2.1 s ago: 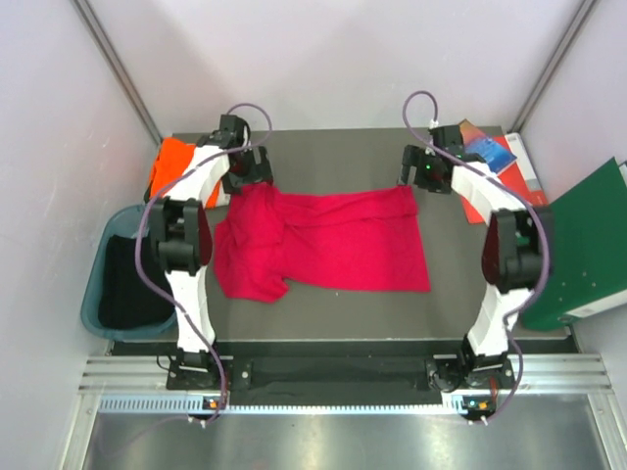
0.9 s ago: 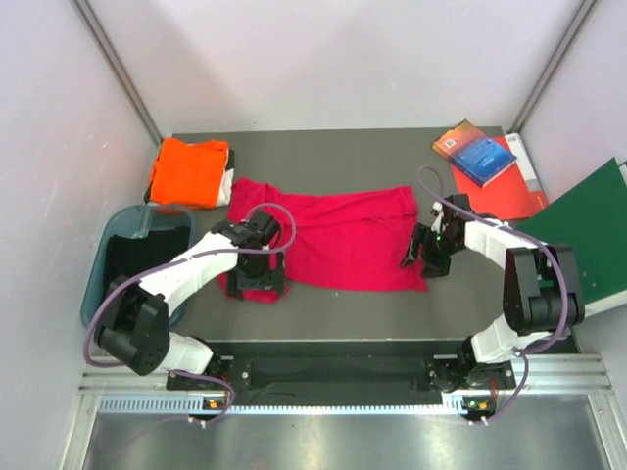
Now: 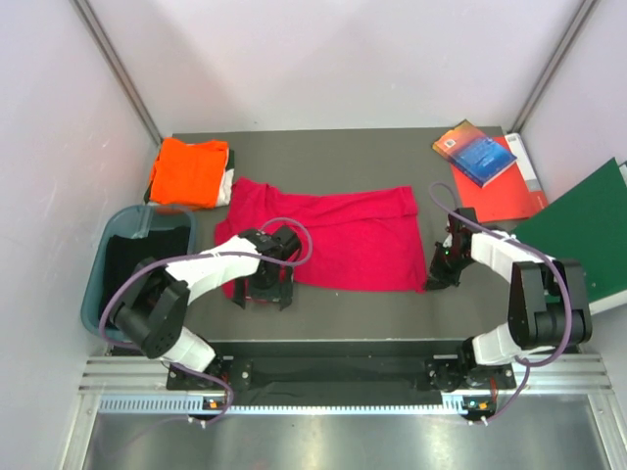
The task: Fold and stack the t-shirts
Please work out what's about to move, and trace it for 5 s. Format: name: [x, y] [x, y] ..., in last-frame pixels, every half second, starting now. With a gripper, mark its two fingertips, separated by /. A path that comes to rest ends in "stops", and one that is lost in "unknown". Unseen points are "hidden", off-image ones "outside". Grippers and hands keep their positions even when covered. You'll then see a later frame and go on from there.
crimson t-shirt: [318, 242] [318, 242] [319, 240] [322, 230] [320, 222] [319, 219] [319, 219] [319, 219] [319, 219] [319, 220] [329, 222]
robot's left gripper: [246, 307]/[279, 309] [257, 303]/[257, 303] [247, 288]/[247, 288] [256, 249]/[256, 249] [239, 223]/[239, 223] [253, 205]/[253, 205] [234, 190]/[263, 191] [231, 210]/[263, 206] [247, 254]/[277, 241] [248, 261]/[274, 246] [264, 242]/[264, 242]
robot's right gripper: [425, 290]/[425, 290] [423, 288]/[423, 288] [426, 286]/[426, 286] [425, 250]/[425, 250] [418, 219]/[418, 219] [399, 208]/[425, 219] [402, 202]/[431, 208] [376, 190]/[405, 187] [381, 185]/[408, 181] [389, 193]/[409, 191] [404, 203]/[404, 203]

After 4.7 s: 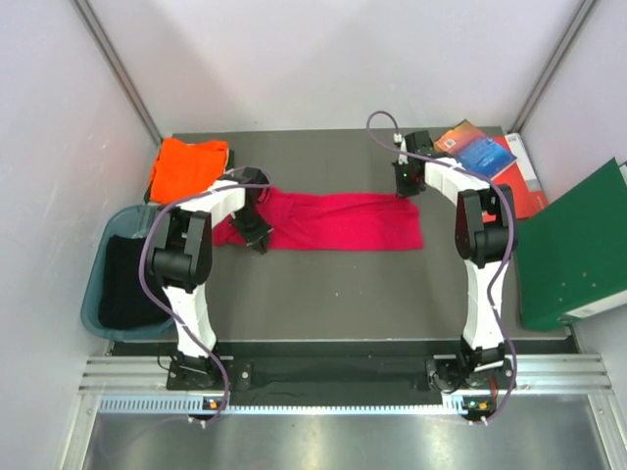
crimson t-shirt: [319, 221] [337, 223] [358, 227] [356, 226] [354, 225] [353, 234] [339, 251] [332, 258] stops
robot's left gripper: [262, 253]/[265, 251] [269, 223]/[269, 223] [315, 200]/[319, 198] [292, 263]/[315, 248] [367, 307]/[382, 298] [366, 316]/[366, 316] [306, 339]/[306, 339] [290, 263]/[325, 256] [276, 217]/[303, 206] [280, 194]/[303, 179] [305, 174]/[323, 157]
robot's right gripper: [400, 198]/[400, 198] [415, 229]/[415, 229] [406, 271]/[419, 271] [394, 250]/[423, 249] [394, 242]/[422, 241] [406, 230]/[433, 232] [386, 223]/[411, 225] [351, 195]/[373, 196] [340, 164]/[361, 166] [343, 176]/[358, 180] [350, 179]/[350, 179]

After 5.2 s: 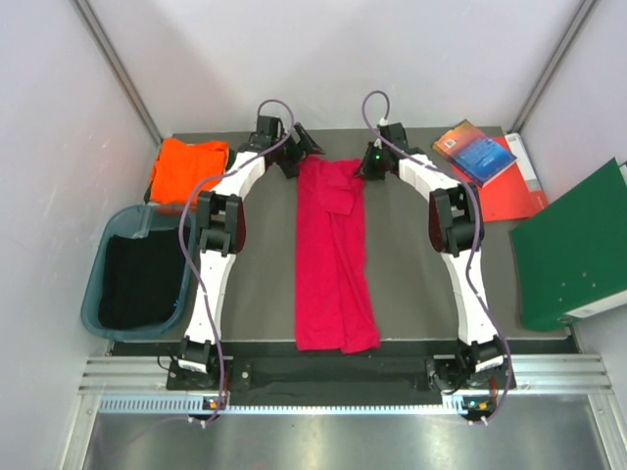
crimson t-shirt: [333, 255] [341, 244] stops
robot's left gripper: [307, 170]/[323, 152] [291, 176]/[307, 157] [292, 202]/[311, 184] [293, 207]/[312, 191] [294, 209]/[312, 192] [295, 210]/[312, 192] [295, 210]/[312, 192] [294, 210]/[312, 193] [294, 211]/[312, 194] [294, 212]/[312, 195] [293, 215]/[311, 199]
robot's right gripper: [357, 176]/[357, 176] [370, 155]/[374, 157] [362, 163]/[376, 164] [344, 169]/[359, 165] [347, 169]/[360, 165] [344, 183]/[352, 180] [349, 180]/[349, 180] [345, 180]/[353, 178] [351, 174]/[352, 174] [359, 171]/[359, 171] [380, 153]/[411, 151]

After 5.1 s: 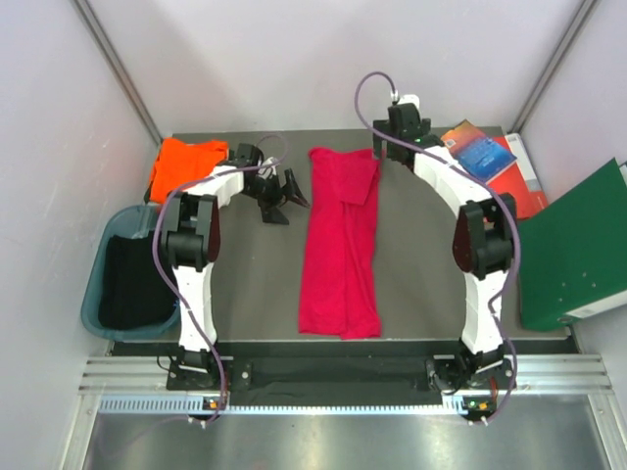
crimson t-shirt: [341, 243] [341, 243] [341, 243] [341, 243] [341, 236] [342, 220] [342, 210] [342, 207] [342, 207] [342, 207] [340, 234]
robot's left gripper: [289, 222]/[309, 207] [280, 282]/[303, 265] [274, 324]/[301, 310] [302, 326]/[303, 326] [307, 305]/[307, 305] [316, 249]/[316, 249] [317, 220]/[317, 220] [293, 207]/[317, 191] [302, 259]/[322, 243] [312, 254]/[312, 254] [311, 284]/[311, 284]
robot's right gripper: [383, 151]/[414, 151] [373, 266]/[396, 271] [372, 313]/[393, 322] [375, 330]/[376, 330] [373, 317]/[373, 317] [371, 260]/[371, 260] [368, 212]/[368, 212] [371, 188]/[398, 191] [364, 249]/[383, 259] [358, 259]/[358, 259] [365, 283]/[365, 283]

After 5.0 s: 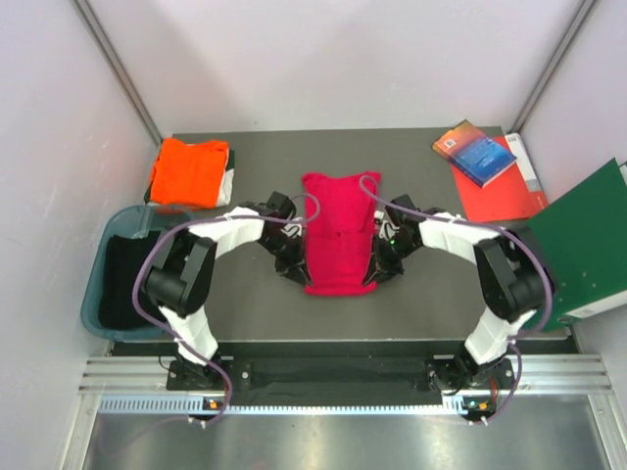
crimson t-shirt: [340, 234] [340, 217] [341, 196] stops
robot's left gripper: [311, 285]/[311, 285] [313, 193]/[313, 193] [314, 179]/[314, 179] [314, 177]/[316, 174] [309, 170]/[319, 149] [304, 183]/[316, 164] [324, 174]/[326, 171] [319, 184]/[332, 166] [304, 195]/[322, 183] [308, 192]/[310, 191] [313, 184]/[313, 184]
robot's right gripper: [365, 284]/[365, 284] [361, 206]/[361, 206] [363, 187]/[364, 187] [359, 192]/[362, 194] [358, 160]/[370, 171] [371, 160]/[388, 166] [358, 173]/[372, 178] [361, 190]/[376, 196] [357, 198]/[372, 203] [356, 206]/[362, 208] [356, 198]/[358, 198]

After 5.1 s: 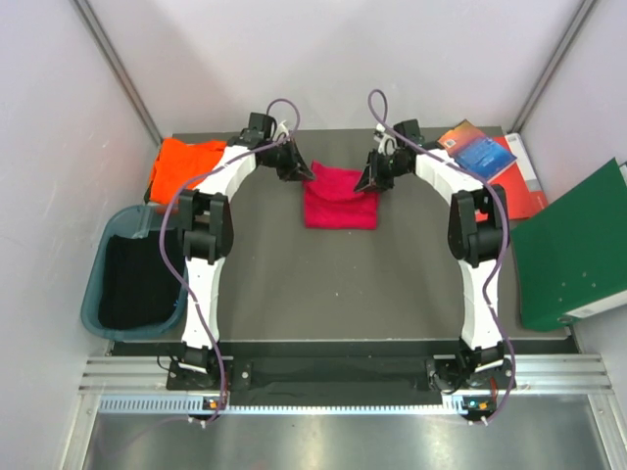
robot's left gripper: [315, 178]/[315, 178] [312, 141]/[314, 134] [307, 170]/[309, 148] [298, 180]/[308, 161] [296, 190]/[308, 172] [305, 181]/[305, 181] [305, 182]/[307, 179] [293, 182]/[308, 168] [313, 181]/[313, 181] [312, 178]/[312, 178] [301, 193]/[316, 178]
robot's right gripper: [356, 191]/[358, 192] [359, 150]/[368, 154] [361, 168]/[382, 177] [359, 163]/[381, 171] [348, 172]/[366, 177] [355, 178]/[355, 178] [358, 176]/[358, 176] [359, 178]/[359, 178] [358, 179]/[358, 179] [358, 190]/[358, 190] [365, 210]/[365, 210]

